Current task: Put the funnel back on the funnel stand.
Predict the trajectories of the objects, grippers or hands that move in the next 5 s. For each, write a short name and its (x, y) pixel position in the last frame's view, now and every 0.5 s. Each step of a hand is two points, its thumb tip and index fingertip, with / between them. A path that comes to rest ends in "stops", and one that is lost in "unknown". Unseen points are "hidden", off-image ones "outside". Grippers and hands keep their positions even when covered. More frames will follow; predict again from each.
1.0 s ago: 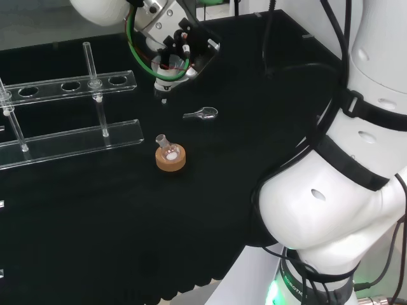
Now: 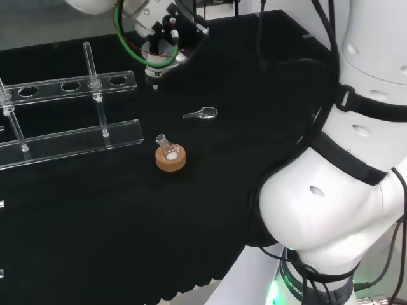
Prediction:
translucent plastic funnel: (157, 60) (140, 52) (127, 43) (118, 45) (115, 49) (113, 55) (114, 59) (115, 64) (116, 72) (116, 75) (116, 75)
robot hand: (151, 80)/(165, 69) (138, 73)/(149, 61) (125, 64)/(135, 54) (117, 65)/(126, 55) (115, 70)/(123, 59) (114, 75)/(122, 64) (114, 78)/(122, 68) (114, 82)/(123, 71) (111, 83)/(124, 68) (111, 79)/(127, 60) (113, 72)/(132, 49)

